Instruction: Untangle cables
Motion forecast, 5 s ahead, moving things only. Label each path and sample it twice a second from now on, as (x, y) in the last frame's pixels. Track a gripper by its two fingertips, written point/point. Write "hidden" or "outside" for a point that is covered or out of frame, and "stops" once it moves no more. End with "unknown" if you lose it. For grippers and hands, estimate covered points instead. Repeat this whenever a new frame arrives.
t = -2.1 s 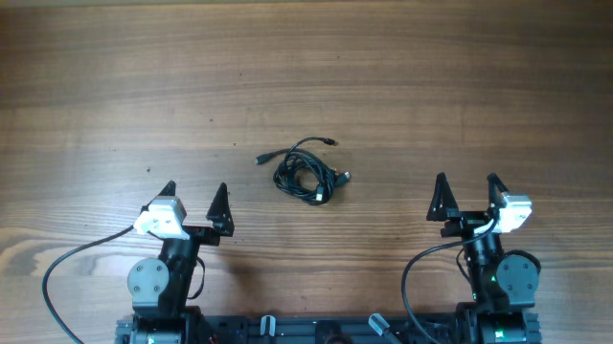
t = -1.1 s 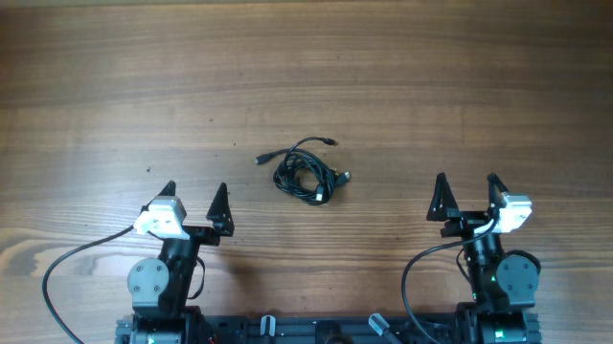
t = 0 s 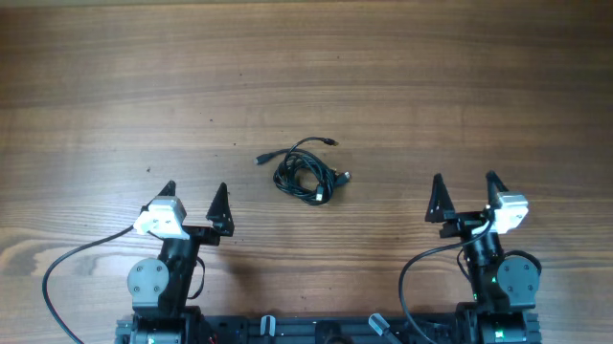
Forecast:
black USB cable: (301, 174) (301, 174) (301, 174) (301, 174) (301, 174) (305, 174) (305, 162) (280, 110) (289, 103) (298, 96) (303, 97)
thin black cable with gold plug: (308, 175) (308, 175) (308, 175) (308, 175) (309, 175) (311, 175) (313, 162) (287, 104) (296, 98) (305, 91) (311, 91)
thin black cable: (306, 169) (306, 169) (306, 169) (306, 169) (306, 169) (308, 170) (309, 155) (283, 97) (291, 89) (299, 81) (306, 80)
robot's left gripper: (174, 182)/(222, 184) (165, 170)/(216, 172) (159, 113)/(213, 109) (196, 120)/(237, 115) (279, 154)/(304, 165) (293, 158)/(311, 172) (304, 164)/(304, 164) (271, 104)/(271, 104) (298, 93)/(298, 93) (278, 84)/(278, 84) (278, 75)/(278, 75)
robot's right gripper: (437, 176)/(486, 173) (430, 178)/(481, 168) (419, 157)/(467, 139) (401, 116)/(441, 108) (396, 122)/(435, 112) (396, 123)/(434, 114) (394, 122)/(433, 113) (360, 113)/(388, 105) (335, 101)/(358, 103) (356, 87)/(380, 89) (346, 93)/(362, 92)

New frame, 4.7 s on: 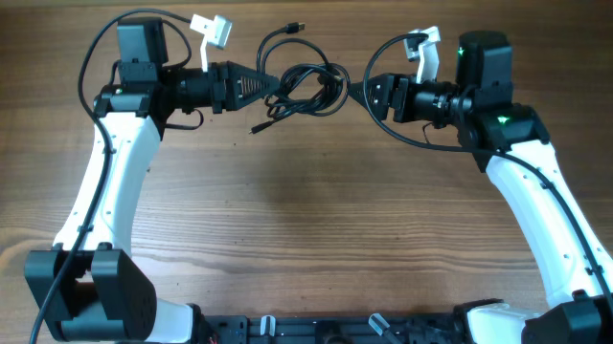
black USB cable: (302, 94) (305, 99) (303, 97) (297, 96) (291, 97) (290, 100) (292, 103) (294, 107) (294, 109) (293, 120) (292, 138)
thin black cable with gold plug: (308, 89) (313, 93) (319, 95) (313, 96) (308, 93) (308, 91) (313, 91) (319, 92) (319, 92) (317, 98) (313, 113)
thin black cable: (303, 77) (308, 81) (308, 81) (302, 81) (296, 82) (294, 85) (297, 90) (301, 95) (301, 100) (298, 112) (298, 129)
robot's left gripper: (277, 83)/(277, 83) (288, 79)/(288, 79) (293, 79)/(293, 79) (284, 72)/(284, 72) (279, 73)/(279, 73) (270, 74)/(270, 73) (269, 74)/(269, 74) (270, 72)/(270, 72) (286, 96)/(286, 96) (280, 107)/(281, 107) (286, 126)/(286, 126)
robot's right gripper: (351, 91)/(372, 90) (339, 87)/(351, 88) (351, 81)/(351, 82) (362, 90)/(366, 90) (353, 100)/(360, 100) (330, 98)/(354, 108) (320, 110)/(320, 111) (385, 117)/(385, 117) (365, 97)/(366, 96) (368, 86)/(368, 86) (362, 85)/(363, 85)

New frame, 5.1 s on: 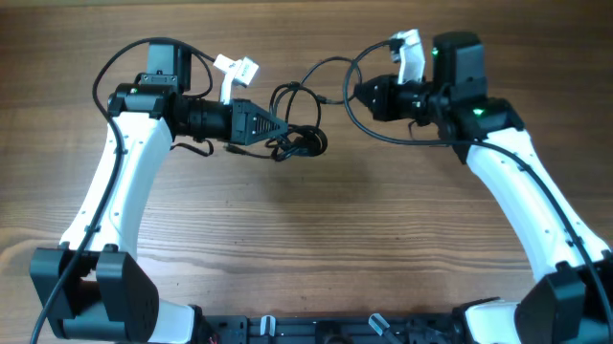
black USB cable: (292, 140) (295, 135) (295, 127) (302, 125) (305, 136) (297, 153) (296, 159) (317, 158) (318, 161) (320, 163) (328, 160)
thin black cable with gold plug: (309, 117) (313, 137) (315, 127) (321, 121) (325, 109) (326, 117) (329, 136) (343, 147) (342, 148) (344, 149) (348, 146)
thin black cable: (298, 130) (303, 124) (303, 117) (308, 114) (307, 128) (298, 141) (300, 155) (322, 158) (322, 160) (325, 161) (333, 157)
robot's left gripper: (286, 127)/(286, 127) (288, 108)/(288, 108) (290, 108)/(290, 108) (293, 111)/(293, 111) (294, 116)/(294, 116) (288, 128)/(288, 128) (273, 135)/(287, 133) (271, 131)/(294, 131) (279, 155)/(296, 144) (289, 169)/(308, 156) (316, 176)/(324, 170)
robot's right gripper: (355, 92)/(360, 91) (343, 109)/(378, 114) (331, 102)/(354, 95) (329, 82)/(329, 82) (351, 30)/(351, 30) (403, 10)/(404, 10) (387, 86)/(388, 86) (382, 101)/(382, 101) stops

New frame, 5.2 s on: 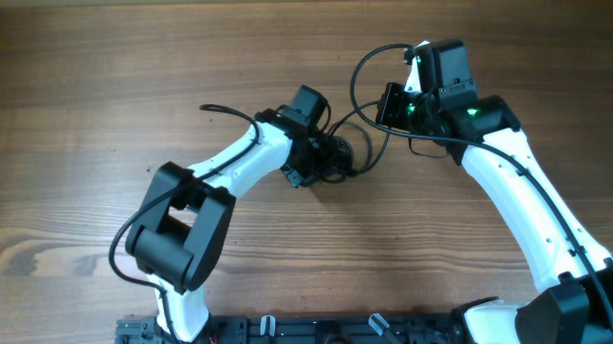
black USB cable: (331, 159) (321, 149) (310, 139) (299, 129) (296, 126) (301, 116) (297, 112) (273, 120) (289, 112) (299, 115) (291, 117)
thin black cable with gold plug: (350, 145) (342, 141) (333, 138) (325, 136) (323, 135) (329, 128) (321, 111) (295, 121) (304, 118) (318, 120) (313, 119)
thin black cable: (336, 155) (325, 144) (314, 134) (303, 124) (300, 121) (309, 108) (317, 99) (279, 112) (294, 104) (305, 107) (298, 108)
robot's left gripper: (323, 175)/(327, 172) (293, 129)/(293, 129) (284, 133)/(284, 133) (289, 129)/(289, 129) (290, 129)/(290, 129) (285, 128)/(285, 128) (279, 123)/(280, 123) (268, 124)/(268, 124) (283, 112)/(283, 112) (293, 117)/(293, 117) (291, 115)/(291, 115)
robot's right gripper: (382, 105)/(382, 105) (396, 98)/(397, 98) (387, 80)/(411, 88) (320, 95)/(330, 94) (279, 114)/(287, 114) (313, 106)/(314, 106) (383, 76)/(384, 76) (353, 94)/(355, 95) (324, 99)/(332, 99) (299, 105)/(311, 105) (285, 111)/(294, 112)

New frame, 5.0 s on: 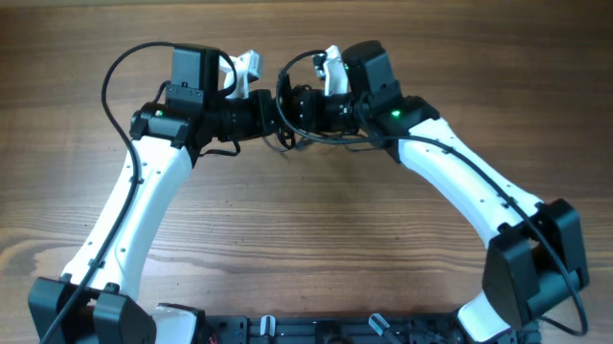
black USB cable: (290, 117) (307, 110) (302, 113) (296, 116) (300, 112) (319, 100) (322, 90) (323, 76) (306, 106) (285, 80) (265, 53)
thin black cable with gold plug: (312, 119) (342, 116) (330, 123) (318, 131) (320, 130) (341, 117) (371, 111) (408, 105) (379, 118) (361, 117) (343, 116)
thin black cable: (298, 108) (328, 101) (321, 113) (314, 126) (318, 126) (338, 112) (366, 105) (399, 97) (369, 118) (361, 118) (354, 117)
robot's left gripper: (291, 115)/(291, 115) (270, 123)/(270, 123) (236, 118)/(236, 118) (257, 106)/(257, 106) (287, 83)/(287, 83) (301, 86)/(301, 86) (301, 78)/(301, 78) (219, 61)/(219, 61) (232, 75)/(232, 75) outside outside
robot's right gripper: (284, 112)/(291, 113) (327, 99)/(328, 99) (382, 118)/(382, 119) (384, 102)/(415, 102) (344, 110)/(373, 102) (326, 95)/(348, 92) (355, 91)/(357, 91) (462, 90)/(464, 92) (418, 94)/(419, 94) (405, 107)/(406, 107) (407, 118)/(407, 118)

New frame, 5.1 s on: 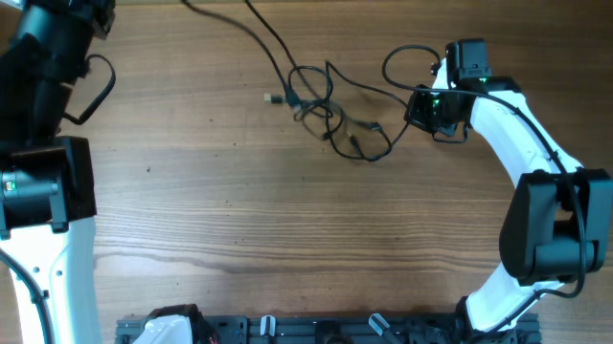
black USB cable: (261, 48) (248, 90) (263, 121) (281, 151) (280, 143) (290, 121) (379, 79) (557, 83) (566, 89) (560, 89) (545, 84)
thin black cable with gold plug: (339, 116) (340, 140) stops
thin black cable: (352, 117) (353, 126) (358, 128) (364, 129) stops
robot's left gripper: outside outside (269, 82)/(269, 82) (284, 102)/(284, 102) (285, 103)/(285, 103) (237, 96)/(267, 92) (196, 100)/(229, 86) (192, 100)/(226, 85) (196, 101)/(230, 87) stops
robot's right gripper: (409, 118)/(410, 118) (387, 118)/(411, 127) (379, 82)/(404, 74) (306, 119)/(322, 78) (289, 97)/(290, 93) (314, 65)/(314, 65) outside outside outside (586, 59)/outside outside

